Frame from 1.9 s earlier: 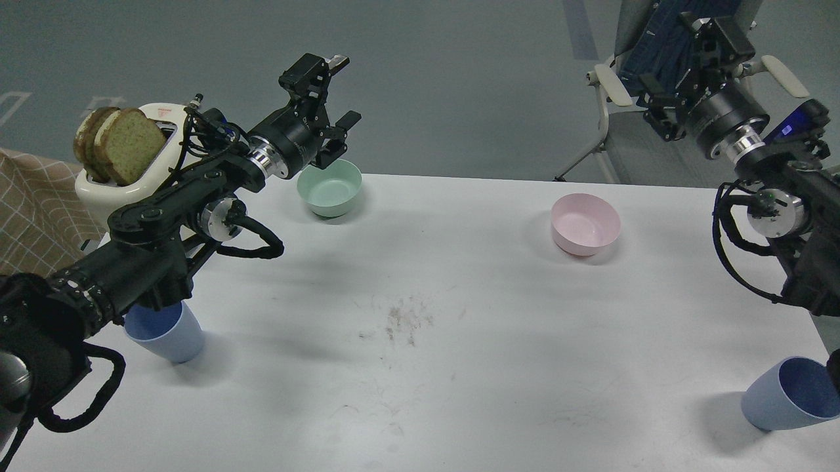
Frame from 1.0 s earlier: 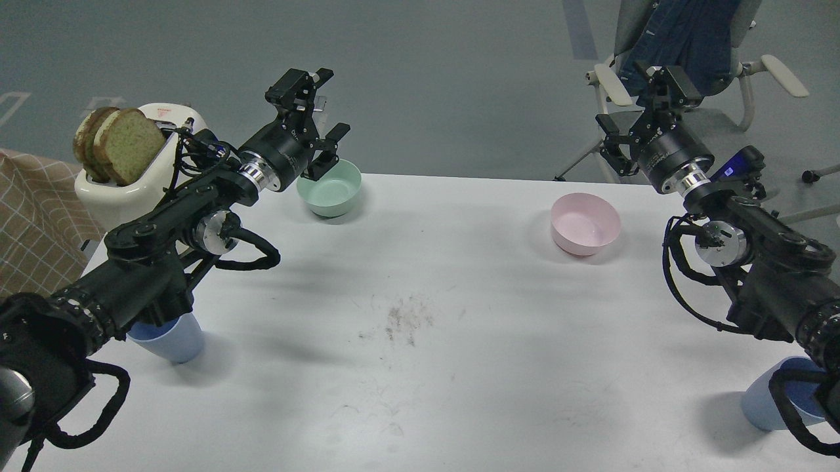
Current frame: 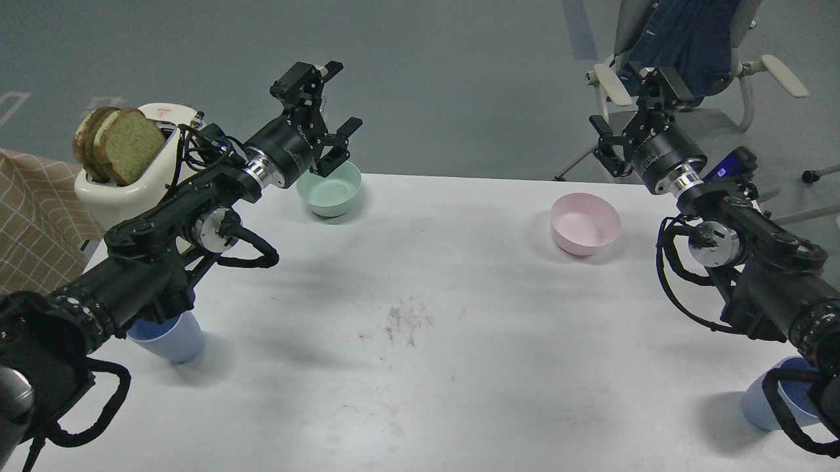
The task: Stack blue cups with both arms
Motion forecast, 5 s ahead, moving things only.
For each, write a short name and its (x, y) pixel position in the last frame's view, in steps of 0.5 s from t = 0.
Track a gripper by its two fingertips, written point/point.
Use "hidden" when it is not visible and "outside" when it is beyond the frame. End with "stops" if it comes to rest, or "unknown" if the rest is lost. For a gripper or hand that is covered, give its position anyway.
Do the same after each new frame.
blue cup: (165, 326) (165, 326) (165, 326) (165, 326) (165, 326) (165, 326) (165, 326) (198, 274) (288, 240) (363, 273) (438, 307)
robot's left gripper: (338, 68)/(358, 119) (341, 63)/(364, 115) (345, 60)/(368, 113) (326, 89)/(307, 112) (175, 245)/(134, 224) (171, 304)/(132, 285) (147, 306)/(147, 306) (160, 278)/(160, 278) (322, 214)/(322, 214) (464, 265)/(464, 265) (463, 293)/(463, 293)
robot's right gripper: (630, 66)/(595, 115) (630, 66)/(595, 115) (626, 65)/(591, 114) (631, 60)/(596, 109) (629, 64)/(594, 113) (627, 65)/(592, 115) (627, 69)/(592, 118) (629, 66)/(593, 115) outside/(601, 15) outside outside

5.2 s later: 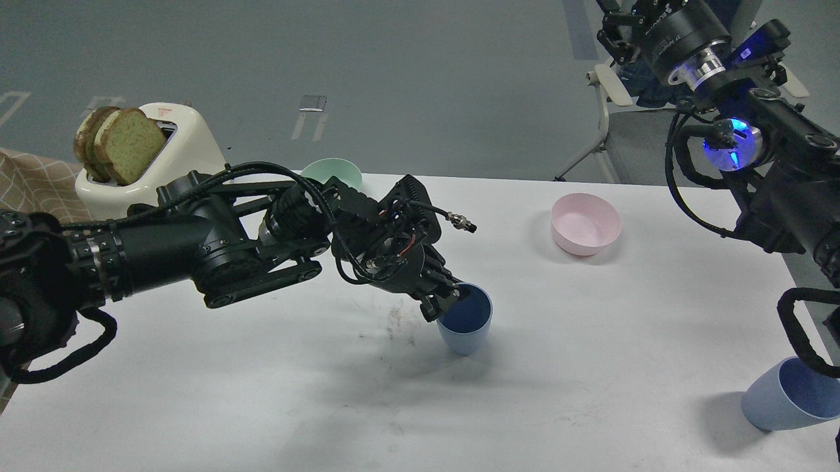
blue cup: (791, 393) (791, 393) (791, 393) (791, 393) (791, 393) (791, 393) (791, 393) (776, 369) (707, 215) (541, 211) (494, 257)
robot's left gripper: (468, 308)/(457, 280) (490, 297)/(468, 253) (483, 63)/(449, 77) (419, 0)/(411, 51) (431, 17)/(423, 67) (437, 20)/(428, 70) (436, 21)/(427, 71) (435, 22)/(426, 72) (436, 24)/(427, 74) (447, 25)/(436, 75) (444, 25)/(433, 75)
robot's right gripper: outside outside outside/(735, 37) (838, 221)/outside outside (821, 372)/outside (814, 392)/(816, 393) (802, 362)/(802, 362) (724, 200)/(724, 200) (549, 193)/(549, 193) (501, 236)/(501, 236)

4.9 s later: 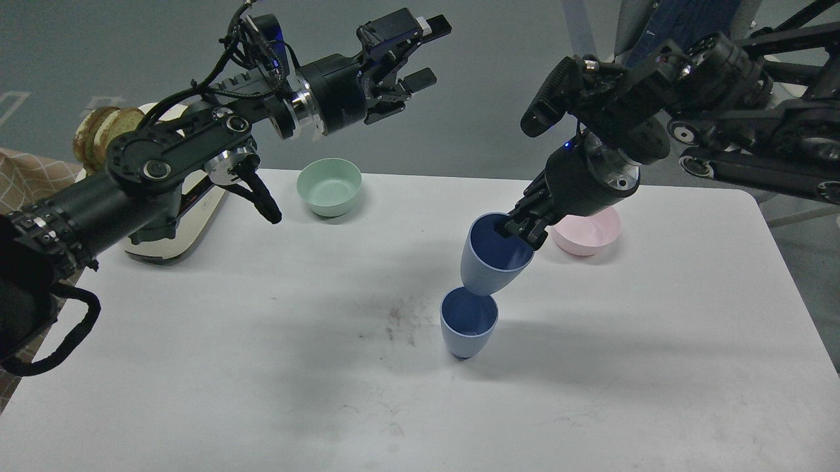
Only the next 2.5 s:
blue cup: (496, 254) (475, 277) (483, 287) (478, 291) (473, 296) (470, 299)
robot's left gripper: (444, 25)/(434, 75) (441, 24)/(431, 73) (441, 23)/(431, 73) (441, 23)/(430, 73) (403, 4)/(398, 57) (351, 13)/(366, 69)
robot's right gripper: (503, 234)/(503, 234) (484, 257)/(484, 257) (488, 269)/(493, 260) (483, 277)/(498, 248) (496, 84)/(538, 88) outside/(604, 41)

